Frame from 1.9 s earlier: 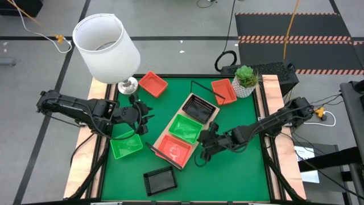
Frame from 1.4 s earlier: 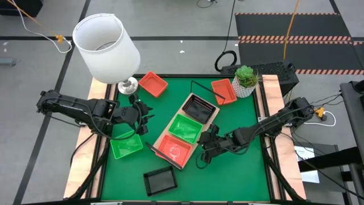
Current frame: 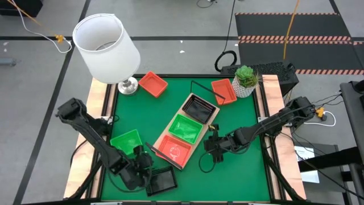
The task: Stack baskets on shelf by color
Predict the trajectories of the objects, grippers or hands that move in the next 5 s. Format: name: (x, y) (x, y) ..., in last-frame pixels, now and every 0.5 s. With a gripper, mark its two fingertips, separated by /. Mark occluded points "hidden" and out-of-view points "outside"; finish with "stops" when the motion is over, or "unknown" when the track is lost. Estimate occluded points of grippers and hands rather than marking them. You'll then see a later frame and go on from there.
wooden shelf with black frame: (185, 128) (187, 128) (188, 128) (189, 128) (189, 128) (190, 128) (190, 126) (190, 126) (190, 125) stops
green plastic basket: (185, 129) (187, 128) (188, 128) (189, 128) (190, 128) (191, 128) (191, 127) (191, 127) (191, 125) stops
red plastic basket: (173, 150) (176, 150) (178, 150) (179, 150) (180, 150) (182, 149) (182, 147) (182, 147) (181, 145) (180, 142) (180, 142)
robot's left gripper: (153, 162)/(154, 168) (159, 155)/(160, 157) (156, 162)/(156, 163) (163, 158)/(163, 159) (164, 159)/(164, 160) (166, 151)/(166, 152) (160, 158)/(160, 159) (161, 154)/(161, 155) (163, 153)/(163, 155) (160, 144)/(160, 145) (150, 147)/(150, 148)
robot's right gripper: (204, 143)/(204, 143) (205, 142)/(205, 142) (205, 143)/(205, 143) (205, 143)/(205, 143) (205, 143)/(205, 143) (204, 143)/(204, 143) (204, 152)/(204, 152) (198, 150)/(198, 150) (203, 150)/(203, 150) (224, 114)/(224, 114) (225, 117)/(226, 116)

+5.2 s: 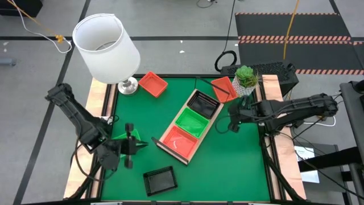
robot's left gripper: (148, 143)/(148, 144) (150, 133)/(149, 134) (146, 120)/(146, 121) stops
robot's right gripper: (230, 112)/(231, 111) (229, 104)/(229, 104) (230, 100)/(230, 98) (227, 99)/(229, 94) (225, 99)/(227, 94) (228, 99)/(230, 93) (228, 99)/(230, 94) (230, 98)/(232, 93) (230, 100)/(231, 95) (231, 99)/(231, 98) (230, 94)/(230, 94)

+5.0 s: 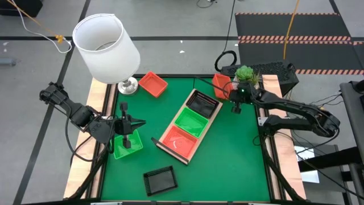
red plastic basket: (223, 87) (217, 86) (211, 85) (202, 89) (188, 112) (184, 129) (184, 137) (184, 141) (182, 141) stops
robot's right gripper: (230, 94)/(230, 94) (232, 83)/(232, 83) (232, 76)/(232, 76) (217, 100)/(217, 100) (201, 122)/(201, 122) (201, 132)/(201, 132) (202, 141)/(201, 141) (201, 143)/(201, 143) (196, 142)/(196, 142) (196, 143)/(195, 142) (194, 144)/(193, 141)

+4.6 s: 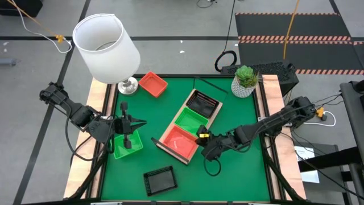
green plastic basket: (126, 143) (126, 143) (126, 143) (126, 143) (126, 143) (126, 143) (124, 141) (132, 130) (147, 118) (161, 115) (174, 117)
robot's left gripper: (147, 121)/(147, 123) (147, 123)/(147, 124) (150, 128)/(150, 132) (136, 144)/(136, 151) (120, 156)/(117, 163) (119, 154)/(115, 160) (116, 152)/(114, 155) (123, 146)/(123, 147) (134, 127)/(133, 127) (157, 126)/(156, 126) (163, 126)/(163, 126)
robot's right gripper: (196, 142)/(195, 141) (195, 145)/(194, 142) (201, 150)/(201, 147) (209, 146)/(209, 143) (209, 146)/(208, 143) (208, 145)/(208, 142) (208, 145)/(208, 142) (208, 145)/(208, 142) (207, 142)/(206, 140) (199, 135)/(199, 132) (195, 133)/(194, 130)

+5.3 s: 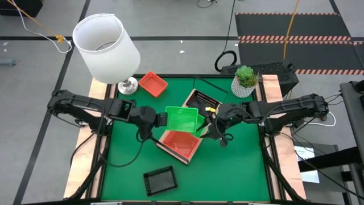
green plastic basket: (181, 119) (187, 121) (192, 121) stops
robot's left gripper: (165, 123)/(165, 123) (171, 122)/(170, 122) (176, 122)/(176, 122) (177, 118)/(176, 118) (181, 116)/(177, 116) (177, 103)/(173, 106) (170, 95)/(170, 99) (168, 88)/(168, 91) (161, 87)/(165, 94) (156, 89)/(161, 95) (157, 90)/(161, 95)
robot's right gripper: (199, 135)/(196, 129) (208, 136)/(204, 129) (216, 135)/(214, 128) (217, 134)/(215, 127) (217, 133)/(215, 126) (210, 135)/(208, 128) (208, 129)/(208, 122) stops

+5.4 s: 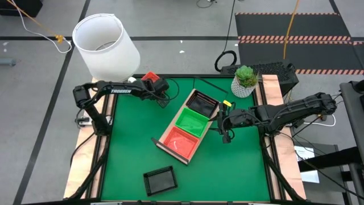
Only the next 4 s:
red plastic basket: (153, 84) (161, 86) (168, 88) (176, 90) (177, 91) (176, 93) (174, 95) (177, 96) (180, 110)
robot's left gripper: (157, 92)/(161, 96) (162, 93)/(162, 94) (164, 98)/(164, 98) (171, 102)/(171, 103) (172, 106)/(172, 107) (172, 106)/(172, 106) (173, 108)/(173, 109) (174, 108)/(175, 114) (158, 111)/(161, 121)
robot's right gripper: (208, 128)/(208, 121) (207, 127)/(207, 121) (203, 117)/(204, 111) (189, 120)/(191, 113) (183, 111)/(185, 104) (179, 108)/(181, 101) (179, 107)/(179, 105) (180, 108)/(180, 108) (190, 129)/(190, 129)

